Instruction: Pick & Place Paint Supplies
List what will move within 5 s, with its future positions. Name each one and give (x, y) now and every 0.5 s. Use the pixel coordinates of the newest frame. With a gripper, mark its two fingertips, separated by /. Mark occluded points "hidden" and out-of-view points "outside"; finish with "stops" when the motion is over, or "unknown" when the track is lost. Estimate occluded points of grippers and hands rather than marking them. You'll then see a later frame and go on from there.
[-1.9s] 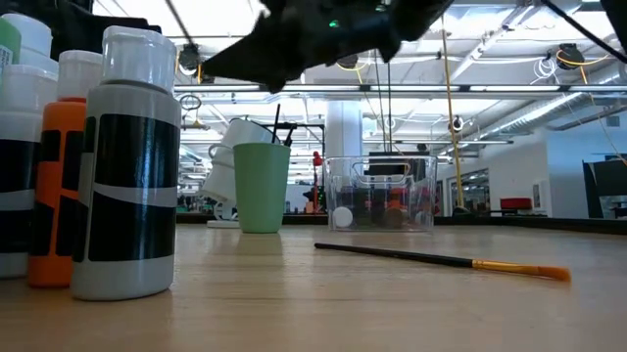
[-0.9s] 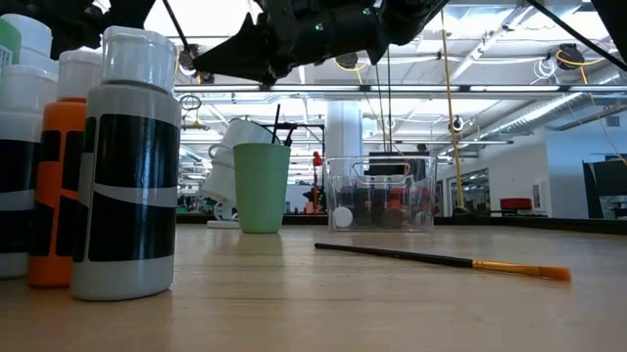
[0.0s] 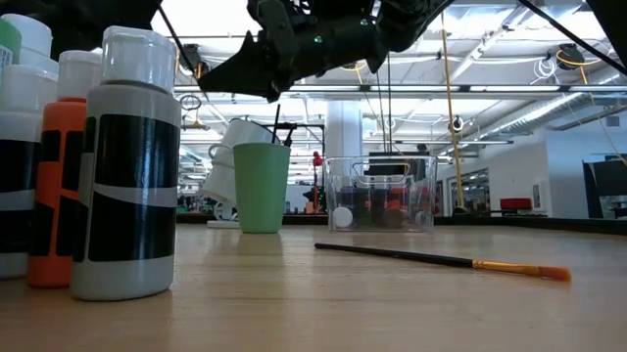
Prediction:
thin black paintbrush: (180, 49) (179, 55) (184, 70) (211, 70) (256, 108) (272, 151) (268, 167) (265, 166) stops
robot's left gripper: outside outside outside (188, 12)/(188, 12) (283, 48)/(283, 48) (296, 109)/(296, 109) (294, 135)/(294, 135) (287, 121)/(293, 121) (199, 50)/(199, 49) (174, 80)/(174, 79) (177, 77)/(176, 77)
robot's right gripper: (203, 81)/(203, 81) (207, 90)/(207, 90) (257, 29)/(262, 35) (416, 15)/(415, 16) (419, 66)/(419, 66) (420, 57)/(420, 57) (420, 52)/(420, 52) (420, 57)/(420, 57) (421, 69)/(421, 69) (419, 43)/(419, 44) (408, 6)/(408, 7)

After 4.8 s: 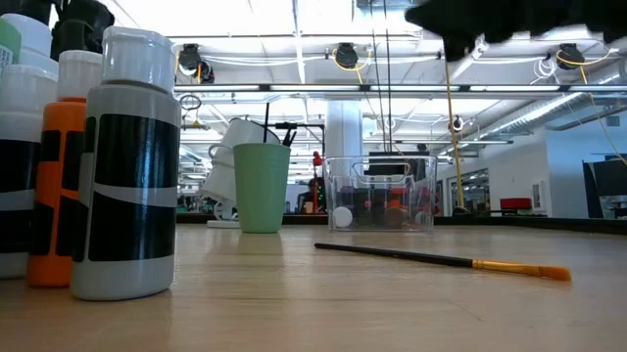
flat paintbrush with orange bristles: (443, 260) (443, 260) (443, 260) (443, 260) (443, 260) (440, 261) (433, 264) (426, 260) (418, 259) (406, 240) (367, 148)
robot's right gripper: (403, 10)/(403, 10) (440, 88)/(439, 89) (534, 175)/(507, 191) (538, 164)/(513, 180) (549, 213)/(528, 222) (517, 245)/(503, 250) (521, 310)/(516, 297) (545, 308)/(539, 289) (551, 316)/(542, 306) (542, 310)/(541, 309) (440, 163)/(440, 163)

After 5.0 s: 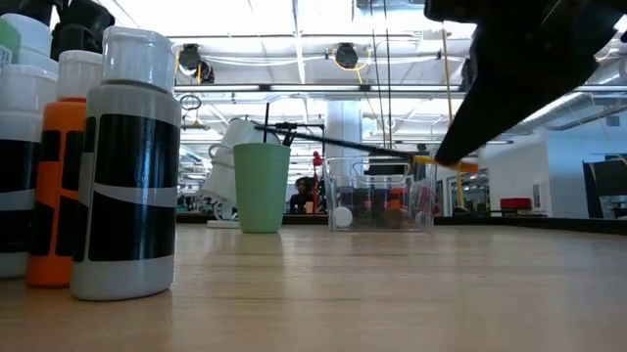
flat paintbrush with orange bristles: (367, 148) (240, 36) (217, 31) (198, 38) (194, 43) (197, 55) (202, 69) (205, 79) (212, 74) (228, 75) (273, 119)
robot's left gripper: (176, 81)/(175, 80) (150, 12)/(147, 10) outside outside outside outside outside (176, 9)/(175, 9) (186, 29)/(186, 29) (229, 21)/(229, 21) (291, 66)/(291, 66)
robot's right gripper: (440, 163)/(440, 163) (270, 31)/(270, 31) (240, 33)/(240, 33) (221, 71)/(221, 71) (222, 73)/(222, 73) (227, 87)/(227, 87) (233, 104)/(235, 105) (278, 112)/(279, 113) (395, 70)/(395, 70) (406, 83)/(406, 83) (400, 77)/(400, 76)

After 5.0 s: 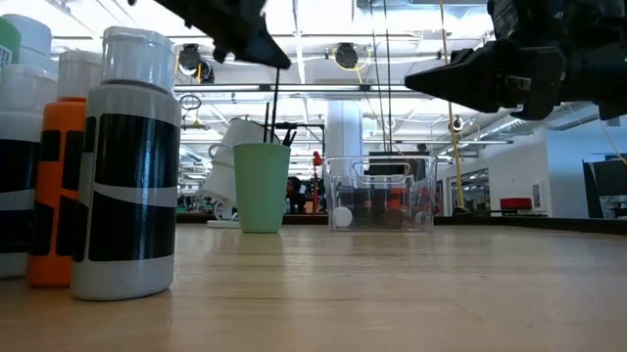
flat paintbrush with orange bristles: (273, 119) (270, 155) (269, 172) stops
robot's left gripper: (291, 66)/(291, 66) (291, 109)/(292, 109) (282, 112)/(288, 111) (214, 4)/outside (170, 34)/(170, 34) (164, 43)/(164, 43) (149, 48)/(149, 48) (162, 44)/(160, 44) (161, 42)/(161, 42) (172, 52)/(172, 51) (177, 90)/(177, 90)
robot's right gripper: (400, 77)/(400, 76) (399, 70)/(399, 70) (399, 73)/(399, 73) (400, 76)/(399, 76) (408, 54)/(407, 54) (405, 51)/(404, 52) (406, 75)/(406, 75) (409, 81)/(408, 81) (404, 87)/(404, 87) (332, 26)/(332, 27) outside

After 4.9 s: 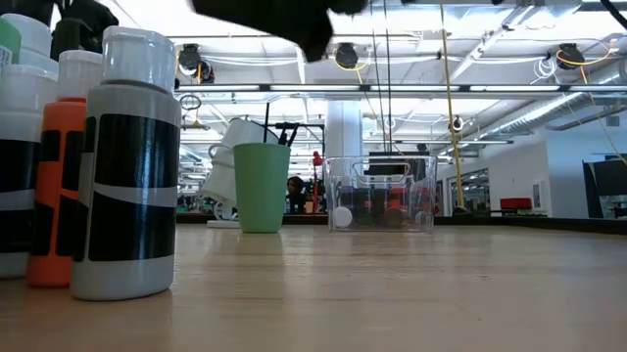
gray paint bottle: (130, 166) (130, 166) (130, 166) (130, 166) (132, 166) (141, 166) (152, 22) (321, 1) (339, 80) (357, 158) (361, 171)
robot's left gripper: (178, 82)/(178, 82) (176, 99)/(175, 98) (177, 99)/(176, 98) (177, 99)/(176, 98) (177, 99)/(176, 98) (177, 99)/(176, 98) (177, 100)/(176, 100) (176, 101)/(175, 100) (176, 102)/(175, 102) (175, 107)/(174, 107) (178, 90)/(177, 90)
robot's right gripper: outside/(205, 6) outside/(169, 3) (113, 51)/(177, 102) (113, 62)/(177, 109) (123, 77)/(169, 109) (134, 87)/(163, 106) outside outside (326, 39)/(332, 41) (347, 116)/(352, 116) (360, 140)/(365, 140)

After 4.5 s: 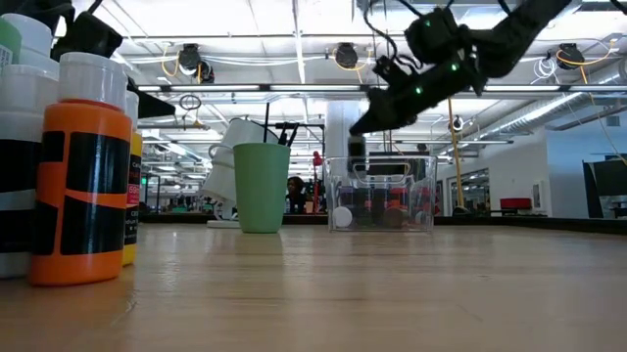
gray paint bottle: (357, 158) (361, 171) (364, 184) (368, 198) (362, 201) stops
robot's left gripper: (175, 107)/(174, 107) (178, 90)/(177, 90) (179, 80)/(179, 79) (180, 75)/(179, 75) (180, 77)/(180, 77) (180, 79)/(180, 78) (180, 76)/(180, 76) (181, 73)/(180, 73) (181, 73)/(180, 73) (181, 81)/(181, 80) (181, 80)/(181, 80)
robot's right gripper: (347, 116)/(352, 116) (360, 140)/(365, 140) (361, 147)/(366, 147) (361, 160)/(365, 160) (354, 172)/(359, 172) (353, 124)/(363, 127) (404, 43)/(398, 47) (411, 89)/(408, 90) (254, 50)/(249, 57) outside/(114, 15) (101, 9)/(101, 41)

